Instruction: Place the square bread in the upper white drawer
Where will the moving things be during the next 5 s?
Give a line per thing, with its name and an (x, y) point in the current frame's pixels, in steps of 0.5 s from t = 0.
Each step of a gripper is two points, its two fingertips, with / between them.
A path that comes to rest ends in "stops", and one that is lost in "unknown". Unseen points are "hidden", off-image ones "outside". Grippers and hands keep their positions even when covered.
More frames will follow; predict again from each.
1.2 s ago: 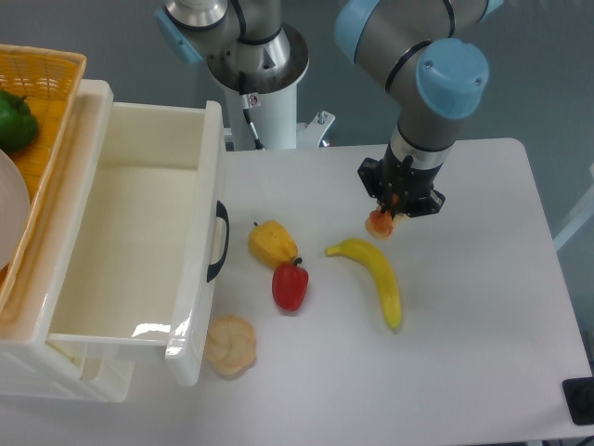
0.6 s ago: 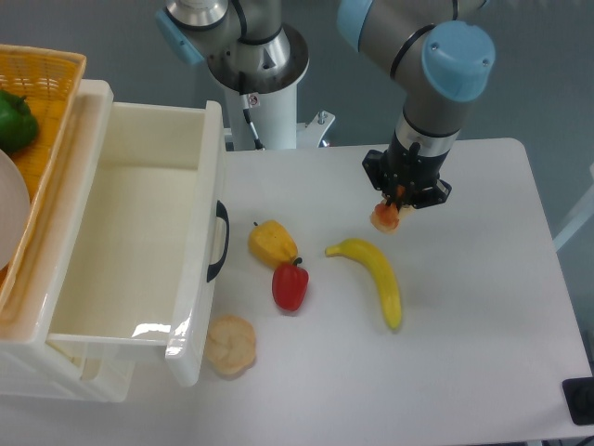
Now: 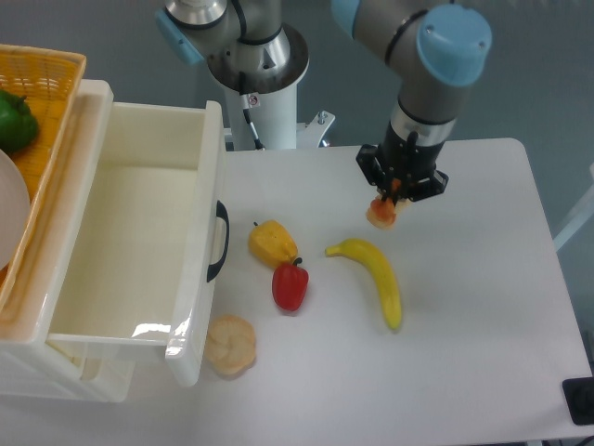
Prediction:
orange-brown bread: (387, 203) (349, 174) (289, 168) (227, 186) (171, 203) (147, 206) (143, 204) (144, 203) (146, 202) (145, 201) (155, 281)
gripper: (389, 206)/(389, 206) (349, 171)/(349, 171) (282, 161)/(282, 161) (223, 189)/(223, 189) (167, 208)/(167, 208) (164, 213)/(131, 208) (167, 213)/(130, 207) (171, 211)/(130, 206) (179, 211)/(132, 205) (195, 207)/(134, 201) (199, 197)/(129, 191)

